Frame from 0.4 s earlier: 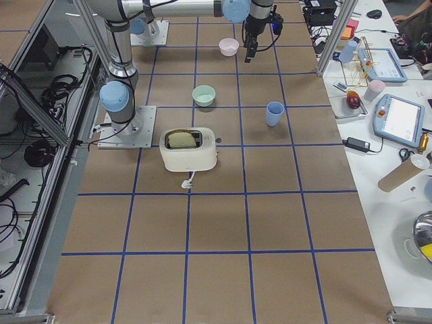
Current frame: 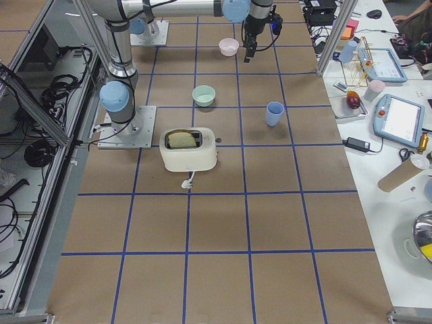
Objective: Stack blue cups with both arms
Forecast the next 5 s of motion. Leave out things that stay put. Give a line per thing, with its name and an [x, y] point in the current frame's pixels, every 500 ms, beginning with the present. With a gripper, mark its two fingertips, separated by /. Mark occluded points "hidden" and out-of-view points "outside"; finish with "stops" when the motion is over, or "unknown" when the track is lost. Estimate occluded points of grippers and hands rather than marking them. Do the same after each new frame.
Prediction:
blue cup: [274, 113] [274, 113] [274, 113] [274, 113] [274, 113] [274, 113] [274, 113] [274, 113] [273, 112] [272, 111] [260, 96]
blue cup: hidden hidden hidden hidden [249, 18] [246, 28] [240, 44] [234, 53] [226, 58] [219, 63] [217, 65]
right gripper: [246, 62]/[246, 55] [247, 63]/[247, 56] [248, 63]/[248, 56] [254, 72]/[254, 65] [270, 93]/[269, 85] [275, 109]/[274, 100] [275, 122]/[273, 112] [274, 125]/[273, 116] [274, 123]/[273, 114] [273, 121]/[272, 113] [261, 104]/[260, 97]
left gripper: outside outside outside outside [250, 18]/[250, 13] [247, 28]/[246, 23] [242, 44]/[241, 38] [240, 44]/[238, 38] [238, 34]/[237, 29] [237, 25]/[236, 20] outside

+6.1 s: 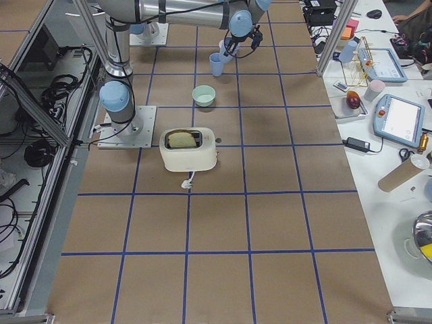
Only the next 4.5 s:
blue cup: [226, 52] [222, 51] [218, 50] [217, 50] [217, 51] [217, 54] [217, 57] stops
right gripper: [226, 56]/[225, 51] [221, 55]/[221, 49] [217, 53]/[217, 48] [215, 53]/[215, 48] [215, 53]/[215, 48] [224, 61]/[224, 55] [233, 69]/[233, 62] [234, 67]/[234, 61] [234, 65]/[234, 59] [234, 63]/[234, 57]

